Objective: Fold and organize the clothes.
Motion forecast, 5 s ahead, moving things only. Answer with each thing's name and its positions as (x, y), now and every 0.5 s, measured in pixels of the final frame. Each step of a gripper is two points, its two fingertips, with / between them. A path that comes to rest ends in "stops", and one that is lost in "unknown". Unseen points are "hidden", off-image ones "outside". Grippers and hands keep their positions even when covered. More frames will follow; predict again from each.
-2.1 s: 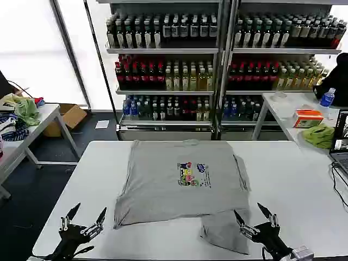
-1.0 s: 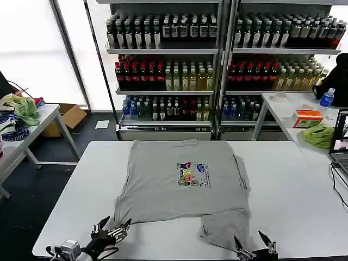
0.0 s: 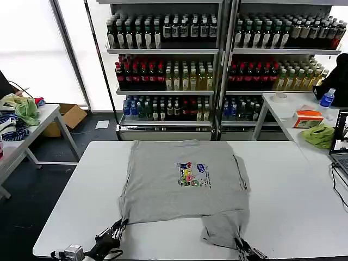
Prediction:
gray printed shirt: (187, 185) (184, 187) (181, 187) (179, 184) (178, 182) (178, 175) stops
robot's left gripper: (126, 220)/(127, 220) (122, 221)/(122, 221) (114, 225)/(114, 225) (114, 215)/(114, 215) (118, 198)/(118, 198) (112, 179)/(128, 182) (109, 173)/(125, 176) (109, 182)/(126, 185) (110, 192)/(126, 194) (123, 197)/(124, 197) (124, 199)/(125, 199)
robot's right gripper: (234, 238)/(234, 238) (231, 236)/(231, 236) (230, 238)/(230, 238) (227, 209)/(227, 209) (229, 177)/(229, 177) (216, 171)/(233, 170) (218, 171)/(237, 170) (227, 179)/(247, 178) (226, 184)/(245, 184) (233, 190)/(233, 190) (232, 192)/(232, 192)

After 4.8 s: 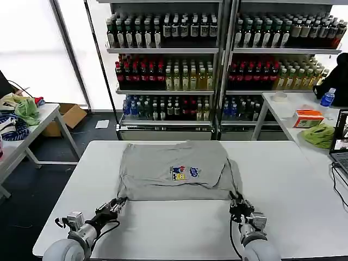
gray printed shirt: (178, 172) (178, 174) (178, 178) (177, 188) (175, 199) stops
robot's left gripper: (124, 198)/(125, 198) (124, 199)/(125, 199) (122, 204)/(123, 204) (116, 219)/(117, 219) (96, 237)/(116, 236) (76, 233)/(98, 231) (56, 203)/(80, 201) (92, 181)/(110, 181) (112, 171)/(128, 173) (115, 165)/(129, 168) (118, 166)/(132, 169)
robot's right gripper: (233, 192)/(233, 192) (231, 194)/(231, 194) (233, 201)/(233, 201) (237, 216)/(237, 216) (227, 227)/(247, 225) (231, 211)/(252, 209) (226, 185)/(245, 181) (222, 168)/(238, 163) (217, 155)/(231, 150) (211, 149)/(225, 144) (207, 152)/(220, 149)

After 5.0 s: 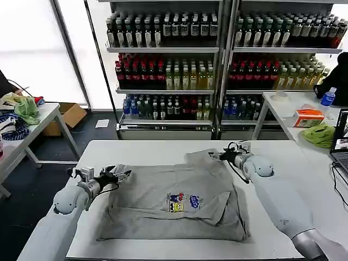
gray printed shirt: (175, 201) (175, 201) (175, 201) (175, 201) (175, 200) (175, 199) (174, 203) (175, 212) (176, 215) stops
robot's left gripper: (118, 166)/(132, 169) (120, 165)/(131, 168) (124, 170)/(124, 170) (127, 170)/(127, 170) (124, 165)/(124, 165) (122, 162)/(122, 162) (116, 169)/(117, 169) (115, 195)/(116, 195) (105, 211)/(121, 217) (92, 201)/(111, 205) (91, 206)/(111, 205)
robot's right gripper: (207, 152)/(220, 149) (211, 153)/(211, 153) (207, 154)/(207, 154) (207, 153)/(207, 153) (210, 143)/(210, 143) (215, 140)/(215, 140) (225, 156)/(225, 156) (229, 188)/(229, 188) (225, 204)/(239, 204) (233, 187)/(249, 185) (236, 182)/(254, 177)

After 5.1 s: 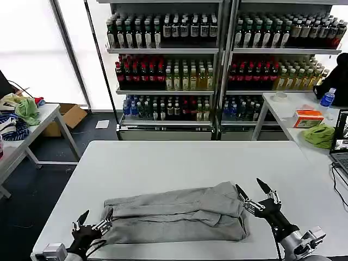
gray printed shirt: (176, 216) (176, 216) (176, 216) (177, 215) (159, 213) (145, 211) (132, 208) (138, 210) (145, 212) stops
robot's left gripper: (93, 210)/(114, 208) (101, 218)/(121, 215) (115, 219)/(116, 218) (119, 216)/(119, 216) (93, 200)/(94, 200) (53, 183)/(54, 183) (99, 175)/(100, 175) (143, 186)/(144, 186) (160, 199)/(176, 200) (140, 184)/(157, 185) (116, 191)/(134, 191)
robot's right gripper: (237, 182)/(255, 177) (237, 184)/(256, 178) (236, 186)/(254, 180) (236, 185)/(254, 179) (233, 180)/(251, 173) (230, 181)/(249, 174) (233, 181)/(252, 174) (237, 185)/(257, 179) (239, 185)/(258, 179) (234, 188)/(253, 181) (232, 191)/(251, 184)

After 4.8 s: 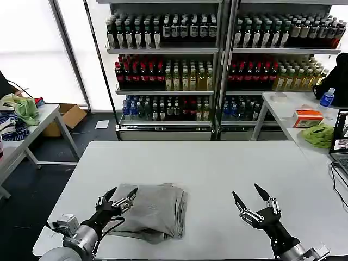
gray printed shirt: (147, 212) (147, 212) (147, 212) (150, 212) (149, 212) (117, 201) (75, 181) (103, 188) (139, 199) (150, 204) (150, 204)
robot's left gripper: (119, 187)/(137, 188) (115, 196)/(133, 197) (117, 201)/(134, 200) (128, 201)/(128, 201) (126, 201)/(127, 201) (98, 184)/(99, 184) (61, 158)/(61, 158) (108, 178)/(108, 178) (157, 182)/(171, 176) (158, 165)/(171, 160) (123, 154)/(136, 148)
robot's right gripper: (233, 190)/(252, 183) (234, 190)/(253, 184) (233, 190)/(252, 183) (232, 191)/(251, 183) (232, 191)/(251, 183) (233, 188)/(252, 181) (234, 187)/(252, 180) (235, 186)/(254, 180) (227, 195)/(246, 189) (212, 202)/(229, 199) (186, 196)/(200, 194)

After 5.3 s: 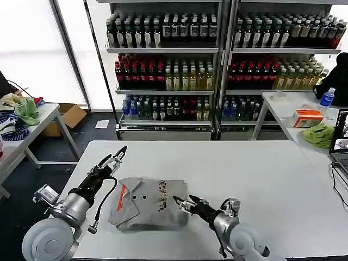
gray printed shirt: (150, 204) (148, 204) (155, 204) (169, 204) (185, 202) stops
robot's left gripper: (113, 153)/(126, 146) (108, 153)/(120, 145) (106, 152)/(118, 145) (105, 153)/(117, 145) (103, 155)/(115, 147) (103, 157)/(116, 149) (100, 161)/(113, 154) (101, 161)/(113, 154) (82, 167)/(99, 161) (72, 175)/(96, 175) (79, 186)/(103, 188)
robot's right gripper: (178, 195)/(181, 194) (171, 196)/(171, 196) (176, 198)/(176, 198) (194, 193)/(194, 193) (207, 191)/(221, 190) (212, 180)/(229, 177) (188, 190)/(205, 184) (186, 191)/(204, 184) (201, 175)/(220, 169) (229, 178)/(249, 173) (235, 184)/(256, 178)

